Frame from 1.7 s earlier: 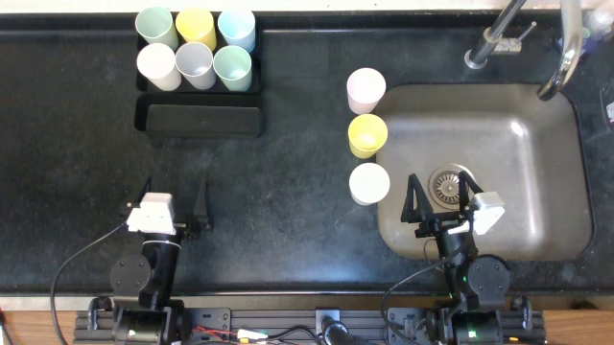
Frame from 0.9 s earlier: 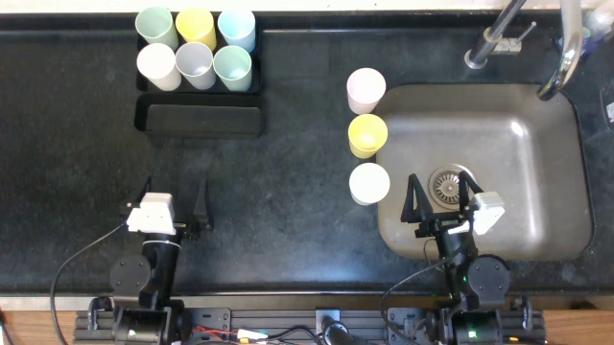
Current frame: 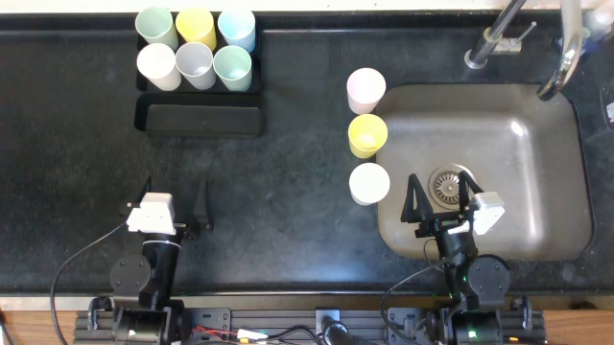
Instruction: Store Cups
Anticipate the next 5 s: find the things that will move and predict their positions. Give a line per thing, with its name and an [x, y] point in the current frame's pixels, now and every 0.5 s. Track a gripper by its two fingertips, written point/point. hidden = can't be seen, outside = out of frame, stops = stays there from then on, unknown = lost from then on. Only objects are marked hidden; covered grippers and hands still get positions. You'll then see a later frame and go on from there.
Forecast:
pink cup: [366, 91] [366, 91] [366, 91] [366, 91] [366, 91] [363, 90] [346, 89] [256, 88] [143, 92] [146, 101] [153, 104]
left gripper: [151, 176]/[204, 179] [210, 118]/[242, 136] [270, 60]/[280, 94] [332, 48]/[322, 84] [357, 73]/[336, 90] [351, 87]/[338, 91] [333, 88]/[328, 91] [245, 91]/[240, 95] [134, 100]/[128, 105] [137, 107]/[132, 112] [144, 107]/[136, 118]

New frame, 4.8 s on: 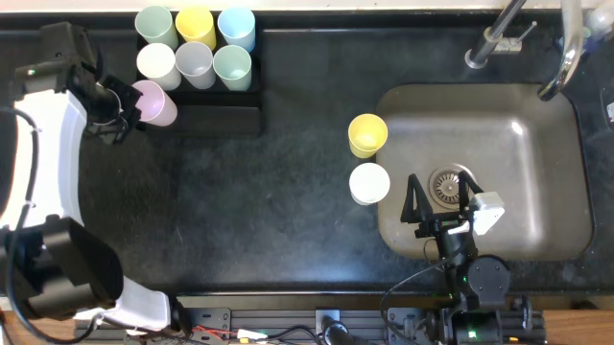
yellow cup: [367, 135] [367, 135] [367, 135] [367, 135] [367, 135] [367, 135] [367, 135] [367, 135] [356, 132] [268, 104] [200, 92]
left gripper: [143, 108]/[138, 114] [147, 105]/[134, 123] [150, 102]/[129, 133] [153, 100]/[126, 140] [267, 84]/[257, 128] [370, 129]/[337, 163] [366, 135]/[336, 159] [359, 140]/[344, 151] [344, 138]/[339, 143] [257, 113]/[252, 117] [190, 101]/[185, 106]

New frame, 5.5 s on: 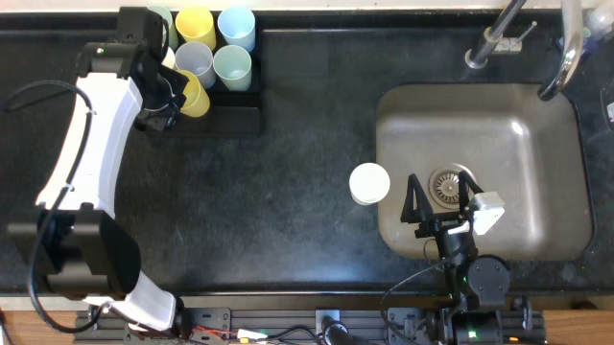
yellow cup: [186, 93] [190, 99] [194, 104] stops
left gripper: [178, 102]/[173, 106] [181, 106]/[177, 111] [187, 110]/[180, 117] [199, 101]/[163, 145] [183, 117]/[177, 147] [157, 150]/[205, 149] [150, 175]/[204, 177] [144, 174]/[199, 174] stops
right gripper: [413, 174]/[463, 171] [413, 174]/[463, 171] [413, 174]/[463, 171] [413, 174]/[463, 171] [413, 174]/[463, 171] [413, 174]/[463, 171] [413, 174]/[463, 171] [413, 174]/[463, 171] [413, 174]/[463, 171] [418, 168]/[474, 165] [426, 158]/[491, 155]

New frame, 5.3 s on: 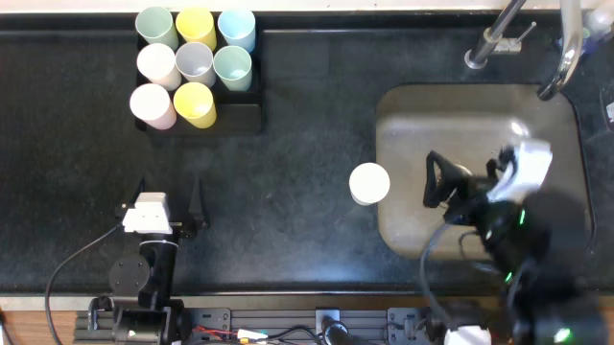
white cup: [369, 184] [369, 184] [369, 184] [368, 183] [367, 182] [366, 181] [324, 156] [282, 132] [248, 112] stops
right gripper: [432, 152]/[502, 149] [404, 161]/[451, 148] [376, 171]/[400, 148] [374, 170]/[392, 153] [373, 169]/[384, 158] [371, 168]/[376, 163] [329, 144]/[334, 140] [288, 121]/[292, 116] [254, 102]/[259, 98] stops

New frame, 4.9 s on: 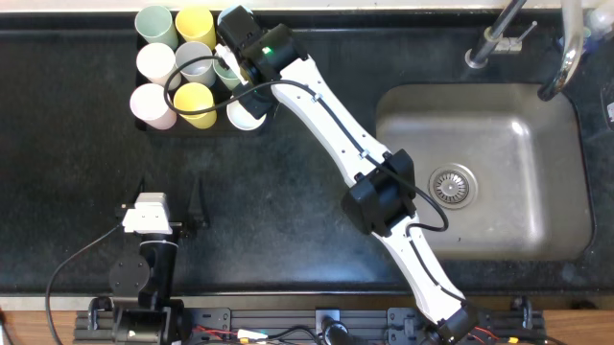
right gripper: [252, 102]/[257, 97] [247, 106]/[263, 93] [290, 108]/[307, 83] [407, 107]/[409, 65] [418, 130]/[438, 105] [429, 152]/[468, 146] [440, 174]/[498, 186] [441, 171]/[499, 182] [443, 168]/[501, 179] stops

